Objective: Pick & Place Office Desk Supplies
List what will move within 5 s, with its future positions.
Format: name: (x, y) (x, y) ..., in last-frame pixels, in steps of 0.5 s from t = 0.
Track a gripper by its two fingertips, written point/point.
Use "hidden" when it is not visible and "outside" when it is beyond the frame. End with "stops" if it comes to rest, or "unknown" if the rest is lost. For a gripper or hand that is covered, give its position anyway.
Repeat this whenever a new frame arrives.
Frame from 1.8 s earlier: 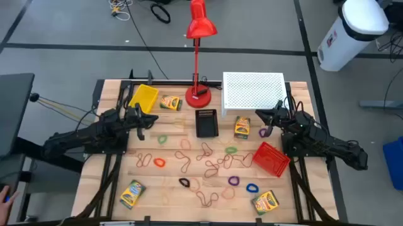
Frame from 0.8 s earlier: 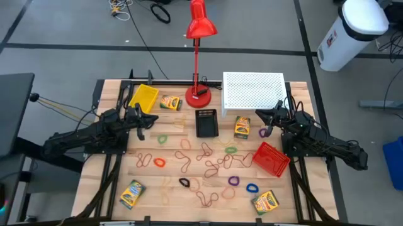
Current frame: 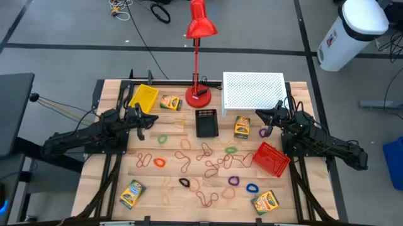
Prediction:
robot's right gripper: (255, 111)/(256, 110) (255, 111)/(256, 110) (255, 111)/(256, 110) (257, 109)/(258, 107) (262, 107)/(262, 106) (240, 111)/(240, 111) (209, 137)/(209, 137) (205, 137)/(205, 137) (206, 135)/(207, 133) (206, 139)/(207, 132) (208, 143)/(208, 134)

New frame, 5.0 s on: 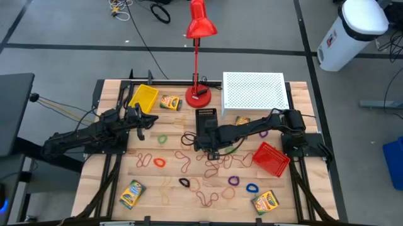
black plastic basket: (207, 122) (207, 122) (205, 122) (205, 123) (230, 87) (232, 87) stops
robot's right gripper: (208, 143)/(208, 134) (207, 138)/(207, 132) (204, 136)/(204, 135) (208, 137)/(208, 137) (230, 101)/(230, 101) (232, 98)/(232, 97) (232, 99)/(232, 98) (232, 99)/(232, 98) (231, 99)/(231, 96) (233, 100)/(233, 96) (234, 98)/(235, 94)

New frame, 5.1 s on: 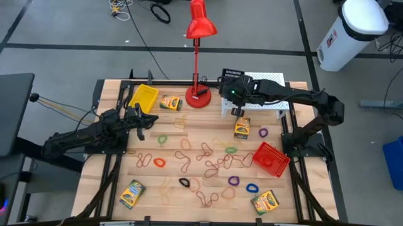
robot's left gripper: (158, 117)/(159, 117) (158, 117)/(159, 117) (158, 117)/(159, 117) (158, 117)/(159, 117) (158, 117)/(159, 117) (158, 116)/(158, 117) (160, 122)/(160, 122) (152, 106)/(156, 109) (147, 103)/(153, 107) (147, 103)/(150, 105) (149, 103)/(150, 104)
robot's right gripper: (234, 97)/(235, 94) (238, 98)/(238, 97) (238, 98)/(238, 97) (238, 100)/(239, 95) (238, 98)/(239, 93) (227, 127)/(227, 126) (232, 141)/(232, 140) (228, 144)/(228, 143) stops

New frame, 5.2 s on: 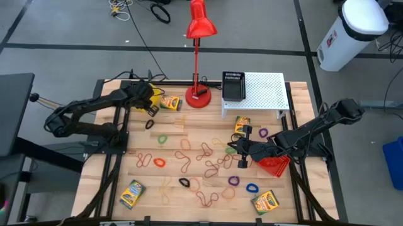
yellow plastic basket: (147, 98) (164, 108) (192, 134) (203, 136) stops
robot's left gripper: (151, 104)/(151, 104) (164, 119)/(164, 119) (187, 142)/(186, 142) (195, 141)/(194, 142) (198, 141)/(197, 142) (199, 140)/(196, 143) (194, 146)/(194, 147) (184, 137)/(184, 137) (177, 129)/(177, 129) stops
robot's right gripper: (228, 144)/(228, 143) (228, 144)/(228, 143) (228, 144)/(228, 143) (228, 144)/(228, 143) (228, 144)/(228, 144) (228, 144)/(228, 144) (227, 145)/(228, 144) (211, 138)/(211, 137) (214, 130)/(214, 130) (215, 145)/(214, 140) (214, 149)/(212, 143)

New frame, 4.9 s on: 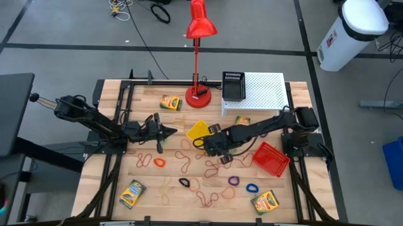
yellow plastic basket: (204, 137) (205, 135) (209, 135) (221, 134) (246, 118) (259, 94) (268, 89) (261, 88) (259, 86) stops
robot's right gripper: (215, 148)/(213, 142) (213, 146)/(213, 145) (210, 151)/(210, 150) (225, 157)/(225, 156) (250, 135)/(250, 134) (257, 110)/(257, 109) (264, 103)/(264, 102) (258, 102)/(258, 101) stops

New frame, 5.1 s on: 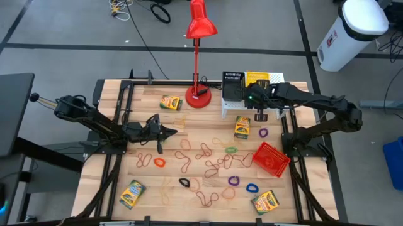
red plastic basket: (271, 159) (271, 159) (271, 159) (271, 159) (271, 159) (271, 159) (271, 159) (271, 159) (271, 159) (269, 160) (248, 154)
robot's right gripper: (256, 101)/(256, 100) (255, 101)/(255, 96) (253, 99)/(255, 93) (253, 101)/(254, 99) (245, 132)/(245, 132) (248, 153)/(248, 152) (254, 153)/(256, 151) (254, 158)/(259, 154) (253, 164)/(258, 159) (253, 163)/(254, 162) (237, 161)/(237, 161)

